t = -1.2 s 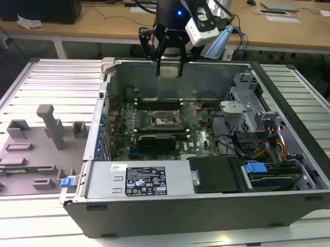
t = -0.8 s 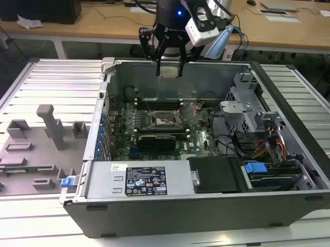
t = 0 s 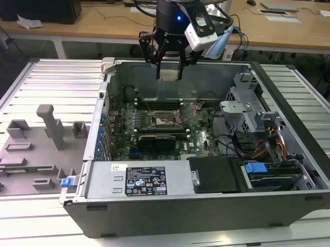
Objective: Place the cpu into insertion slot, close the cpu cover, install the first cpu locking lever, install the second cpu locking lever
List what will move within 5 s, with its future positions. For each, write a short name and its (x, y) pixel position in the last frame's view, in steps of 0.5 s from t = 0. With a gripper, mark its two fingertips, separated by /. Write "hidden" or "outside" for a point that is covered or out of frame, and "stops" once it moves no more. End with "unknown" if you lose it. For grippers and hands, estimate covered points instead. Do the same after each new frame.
silver CPU chip: (169, 75) (168, 78) (168, 80) (168, 82) (168, 85) (168, 87) (168, 89) (168, 91) (168, 92) stops
gripper: (178, 78)/(160, 77) (178, 81)/(160, 81) (177, 84)/(159, 84) (177, 86)/(159, 85) (177, 88)/(159, 87) (176, 91)/(159, 90) (176, 94)/(159, 93) (177, 95)/(160, 93) (177, 96)/(160, 93) stops

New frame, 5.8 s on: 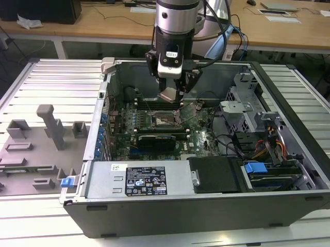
silver CPU chip: (169, 95) (169, 96) (169, 97) (169, 98) (169, 99) (170, 100) (170, 101) (170, 102) (170, 105) (170, 108) (169, 110)
gripper: (178, 100)/(164, 93) (178, 102)/(165, 93) (178, 103)/(165, 94) (177, 104)/(166, 95) (177, 105)/(167, 95) (176, 107)/(169, 96) (176, 108)/(170, 97) (175, 110)/(171, 99) (174, 114)/(171, 102) (173, 116)/(170, 104) (172, 118)/(170, 107)

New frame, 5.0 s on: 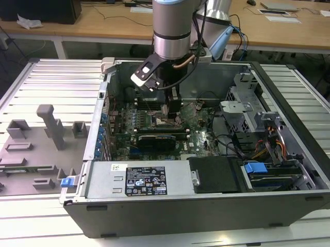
silver CPU chip: (169, 110) (168, 111) (167, 113) (166, 114) (166, 115) (165, 116) stops
gripper: (172, 118)/(170, 107) (171, 119)/(168, 108) (169, 120)/(167, 110) (168, 120)/(166, 110) (167, 120)/(165, 110) (166, 122)/(165, 112) (165, 124)/(164, 113) stops

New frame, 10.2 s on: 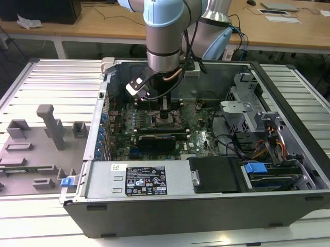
gripper: (165, 118)/(164, 118) (165, 117)/(165, 117) (165, 112)/(165, 112) (167, 111)/(167, 111) (168, 106)/(168, 106) (168, 105)/(168, 105) stops

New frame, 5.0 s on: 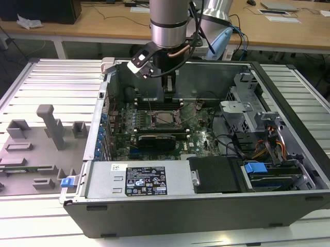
gripper: (168, 103)/(168, 103) (169, 103)/(169, 103) (173, 103)/(173, 103) (177, 103)/(177, 103) (181, 103)/(181, 103) (184, 103)/(184, 103) (189, 103)/(189, 103) (195, 103)/(195, 103) (200, 103)/(200, 103) (201, 105)/(201, 105) (201, 107)/(201, 107)

